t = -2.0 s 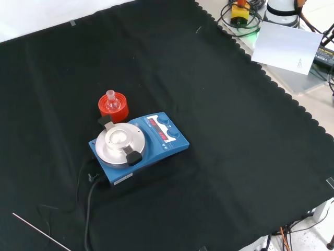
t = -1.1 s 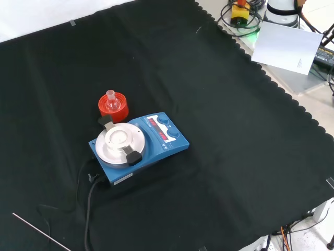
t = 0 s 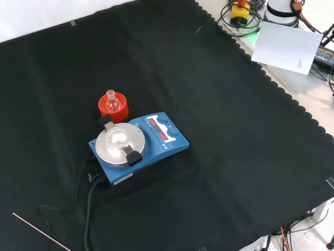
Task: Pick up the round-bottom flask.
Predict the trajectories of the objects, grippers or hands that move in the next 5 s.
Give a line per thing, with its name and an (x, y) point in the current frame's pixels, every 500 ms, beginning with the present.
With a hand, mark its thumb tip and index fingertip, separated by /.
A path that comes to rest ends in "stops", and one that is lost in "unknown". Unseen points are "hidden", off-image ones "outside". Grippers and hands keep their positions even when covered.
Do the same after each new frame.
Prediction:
white five-fingered robot hand: outside (127, 11)/(96, 4) (115, 24)/(83, 16) (104, 45)/(73, 38) (99, 68)/(70, 65) (111, 76)/(83, 75) (120, 80)/(93, 80) (123, 86)/(97, 85) (124, 91)/(98, 91) (123, 94)/(97, 94) (123, 96)/(100, 96)

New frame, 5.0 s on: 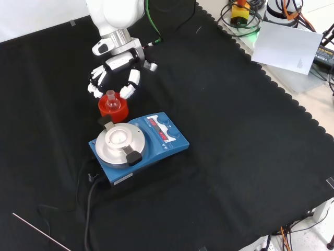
white five-fingered robot hand: (123, 96)/(100, 96) (122, 96)/(102, 96) (120, 95)/(103, 95) (119, 95)/(103, 95) (119, 97)/(102, 97) (117, 96)/(110, 95) (113, 90)/(107, 88) (119, 96)/(101, 93) (122, 100)/(98, 97) (121, 101)/(101, 99) (120, 101)/(104, 100)

